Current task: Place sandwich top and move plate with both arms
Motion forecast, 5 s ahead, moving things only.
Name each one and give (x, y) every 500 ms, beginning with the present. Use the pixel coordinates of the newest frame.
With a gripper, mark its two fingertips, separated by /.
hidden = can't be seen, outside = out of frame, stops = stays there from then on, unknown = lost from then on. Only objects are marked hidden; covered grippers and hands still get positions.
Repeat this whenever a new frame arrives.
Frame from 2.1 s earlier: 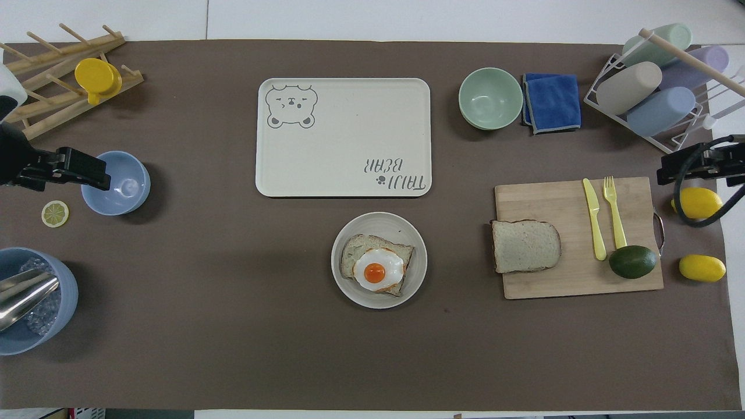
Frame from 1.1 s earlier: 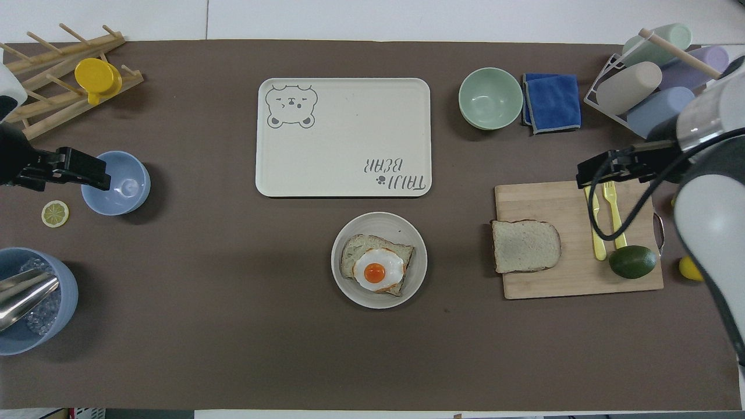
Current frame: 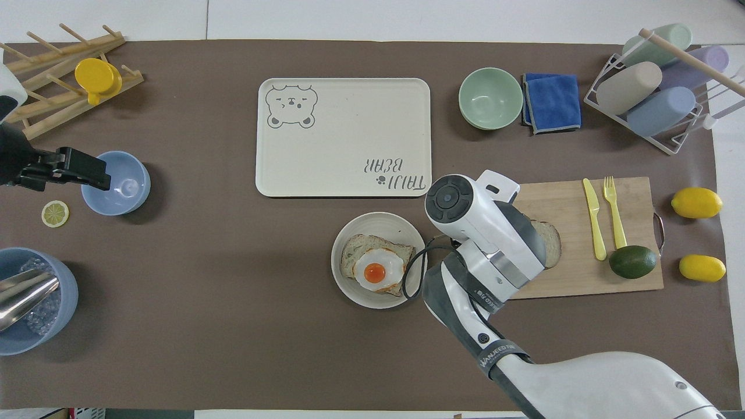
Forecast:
plain bread slice: (526, 246) (524, 245) (498, 240) (418, 252) (400, 261) (387, 259) (387, 254) hidden (387, 254) stops
left gripper: (109, 186)/(108, 176) (109, 186)/(108, 176) (109, 186)/(108, 176) (109, 186)/(108, 176) (110, 186)/(109, 176) (110, 187)/(109, 177) (107, 187)/(106, 177) (138, 195)/(136, 183) (243, 218)/(241, 208) (330, 250)/(328, 241) (344, 256)/(343, 249)
right gripper: (503, 246)/(503, 232) (509, 244)/(509, 237) (498, 230)/(499, 223) (420, 244)/(422, 237) (397, 255)/(399, 248) (384, 257)/(385, 249) (383, 254)/(382, 243) (442, 211)/(442, 198) (528, 182)/(528, 170) (644, 205)/(646, 193) (651, 211)/(654, 197)

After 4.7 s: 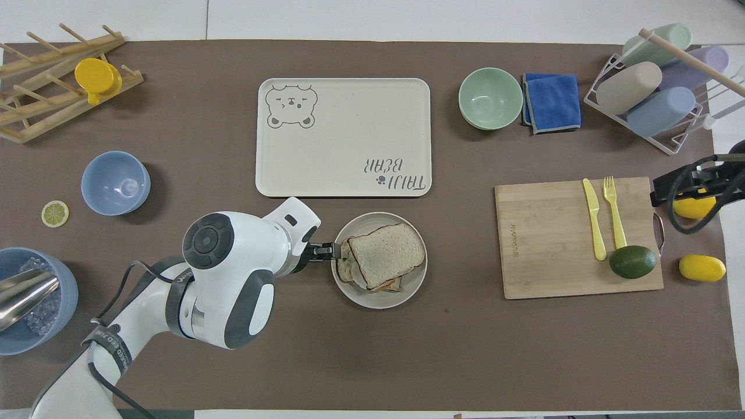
plain bread slice: (387, 254) (387, 254) (385, 253) (384, 247) (371, 199) (347, 142) (340, 123) stops
round white plate: (378, 260) (378, 260) (378, 259) (377, 254) (366, 210) (344, 155) (337, 136) stops
bread slice with fried egg: (374, 263) (374, 263) (373, 262) (372, 258) (359, 213) (336, 158) (330, 140) stops
left gripper: (341, 255)/(340, 247) (346, 257)/(345, 251) (350, 259)/(349, 254) (348, 254)/(347, 249) (327, 211)/(326, 205) (302, 158)/(301, 152) (297, 142)/(296, 137) (301, 144)/(297, 134) (297, 138)/(292, 124) (220, 139)/(217, 124) (138, 180)/(135, 168)
right gripper: (650, 204)/(652, 191) (653, 217)/(655, 203) (663, 214)/(666, 200) (669, 211)/(673, 198) (654, 213)/(657, 200) (655, 212)/(657, 199) (657, 212)/(661, 199) (664, 213)/(667, 201) stops

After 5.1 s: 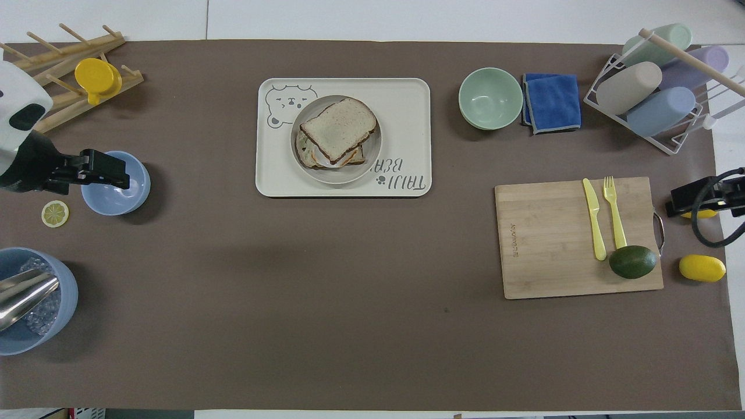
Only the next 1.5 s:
left gripper: (129, 186)/(127, 175) (126, 206)/(125, 194) (111, 199)/(110, 188) (113, 200)/(112, 189)

